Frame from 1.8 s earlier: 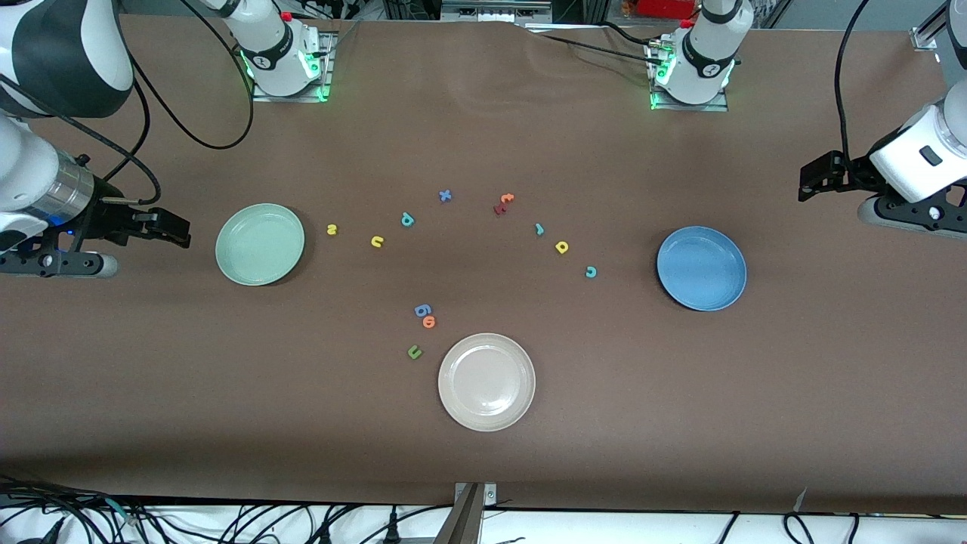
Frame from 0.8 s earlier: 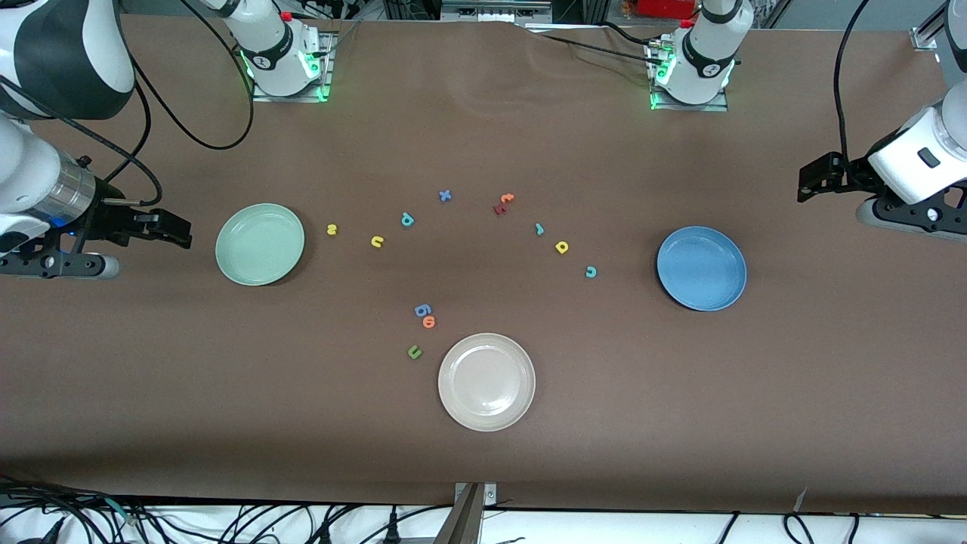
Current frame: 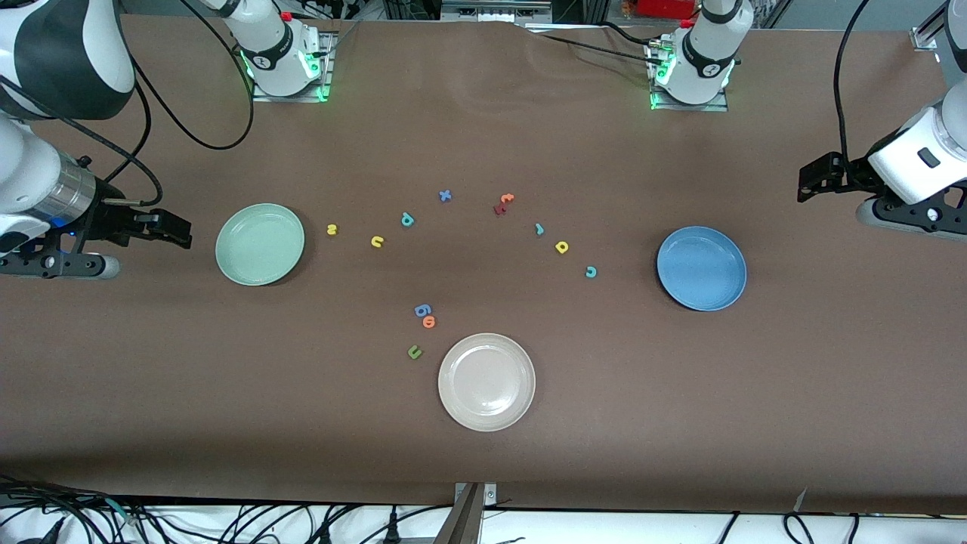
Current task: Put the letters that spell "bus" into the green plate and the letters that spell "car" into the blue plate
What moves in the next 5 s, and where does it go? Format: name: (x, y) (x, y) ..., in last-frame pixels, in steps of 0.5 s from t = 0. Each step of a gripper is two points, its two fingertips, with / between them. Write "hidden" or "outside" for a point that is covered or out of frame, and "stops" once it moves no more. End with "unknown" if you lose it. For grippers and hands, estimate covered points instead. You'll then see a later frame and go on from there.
robot's left gripper: (801, 197)/(862, 208) (801, 197)/(862, 208) (801, 197)/(862, 208) (801, 197)/(862, 208) (801, 197)/(862, 208) (801, 197)/(862, 208) (801, 197)/(862, 208) (801, 207)/(863, 218) (801, 210)/(863, 221) (791, 219)/(851, 230) (736, 238)/(788, 251)

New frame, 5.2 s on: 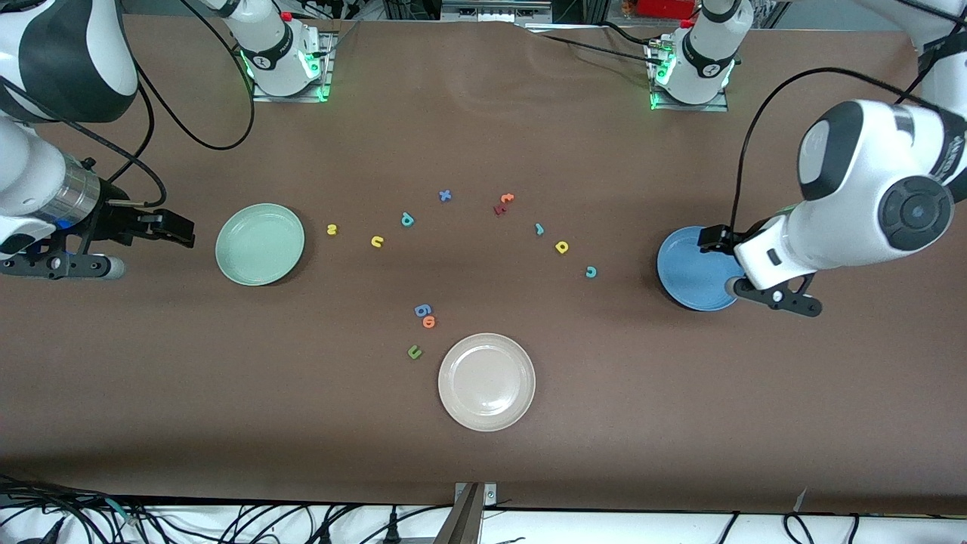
robot's left gripper: (705, 246)/(754, 261) (664, 260)/(710, 273) (613, 265)/(656, 274) (586, 263)/(626, 270) (577, 267)/(615, 274) (576, 267)/(610, 271) (577, 267)/(603, 270) (580, 269)/(600, 271) stops
robot's right gripper: (134, 240)/(190, 242) (134, 240)/(190, 242) (134, 240)/(190, 242) (134, 240)/(190, 242) (139, 240)/(195, 241) (190, 243)/(243, 245) (263, 243)/(311, 252) (337, 238)/(381, 248) (344, 239)/(380, 250) (356, 234)/(388, 249) (367, 236)/(394, 249)

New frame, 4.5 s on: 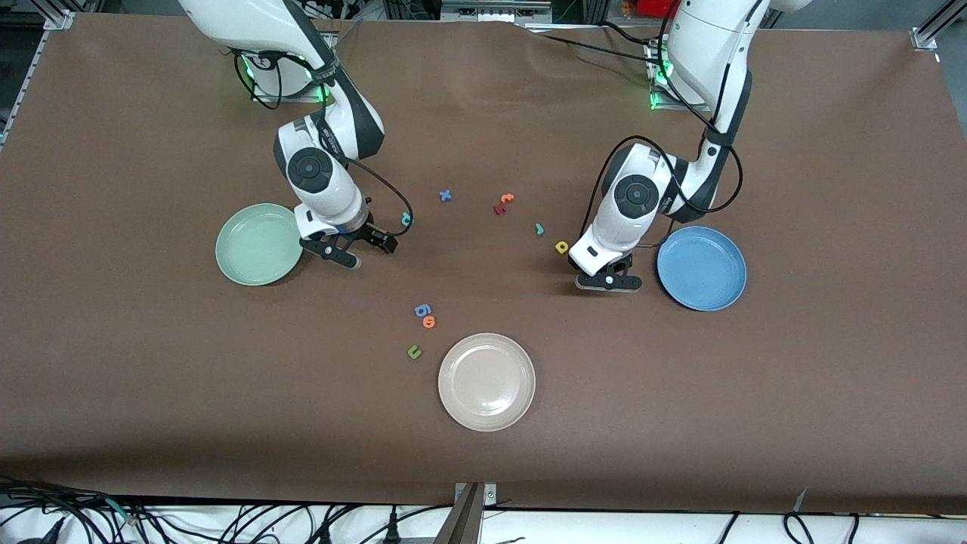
robot's left gripper: (585, 271)/(596, 272) (585, 271)/(595, 272) (604, 266)/(614, 267) (683, 265)/(694, 269) (691, 261)/(716, 270) (616, 255)/(657, 261) (561, 259)/(599, 251) (539, 256)/(571, 240) (537, 248)/(568, 234) (542, 249)/(570, 237) (547, 248)/(567, 239)
robot's right gripper: (356, 235)/(388, 249) (367, 236)/(394, 249) (373, 240)/(390, 248) (377, 242)/(386, 247) (329, 241)/(339, 245) (263, 243)/(274, 245) (259, 238)/(279, 241) (286, 232)/(324, 238) (314, 233)/(349, 235) (321, 231)/(347, 232) (325, 229)/(343, 231)

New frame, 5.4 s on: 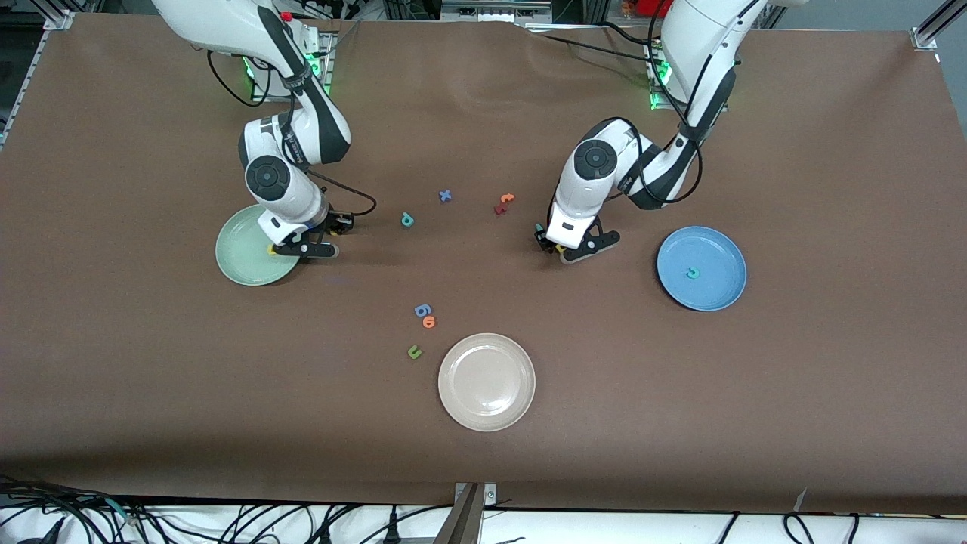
yellow letter s: (331, 230) hidden hidden hidden hidden (272, 225) stops
yellow letter a: (562, 246) (562, 246) (562, 246) (562, 246) hidden hidden hidden hidden (700, 261) stops
robot's left gripper: (549, 247)/(567, 240) (553, 245)/(567, 240) (556, 244)/(566, 240) (562, 243)/(573, 239) (616, 251)/(629, 249) (697, 258)/(710, 260) (691, 255)/(720, 263) (657, 249)/(699, 257) (586, 250)/(627, 246) (535, 243)/(572, 233) (524, 234)/(558, 223)
robot's right gripper: (330, 230)/(339, 230) (308, 225)/(317, 226) (272, 222)/(281, 223) (265, 224)/(285, 226) (300, 222)/(336, 227) (372, 218)/(406, 225) (390, 218)/(421, 228) (394, 222)/(418, 229) (404, 224)/(412, 227) (363, 219)/(373, 222) (269, 236)/(279, 236)

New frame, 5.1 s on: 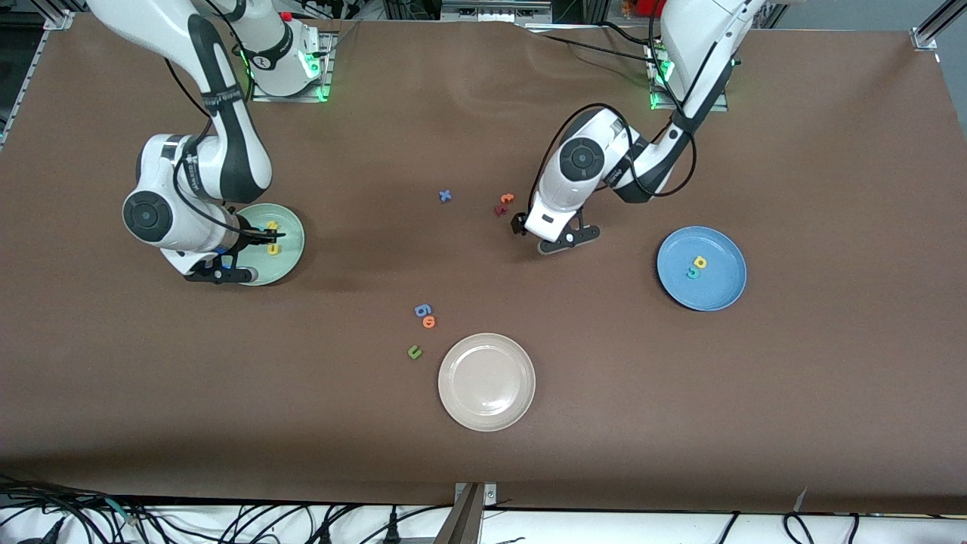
robot's left gripper: (523, 229)/(557, 220) (529, 228)/(558, 219) (529, 229)/(556, 220) (530, 229)/(550, 222) (532, 229)/(548, 223) (531, 229)/(546, 224) (533, 229)/(544, 225) (534, 228)/(542, 226) (535, 228)/(542, 226) (535, 228)/(542, 226) (545, 239)/(552, 236)
robot's right gripper: (258, 239)/(269, 239) (248, 247)/(259, 247) (227, 249)/(263, 248) (163, 240)/(212, 238) (144, 242)/(196, 240) (135, 248)/(185, 245) (118, 242)/(171, 239) stops

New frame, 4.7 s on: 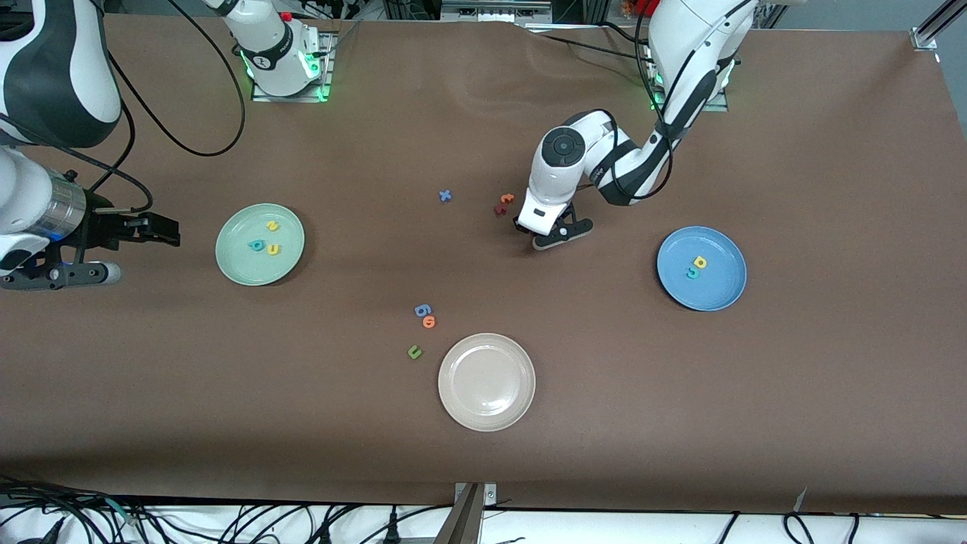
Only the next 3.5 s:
robot's left gripper: (535, 230)/(541, 227) (561, 243)/(568, 241) (643, 272)/(651, 270) (715, 274)/(723, 275) (712, 265)/(743, 271) (747, 250)/(795, 256) (811, 229)/(867, 230) (865, 212)/(934, 211)

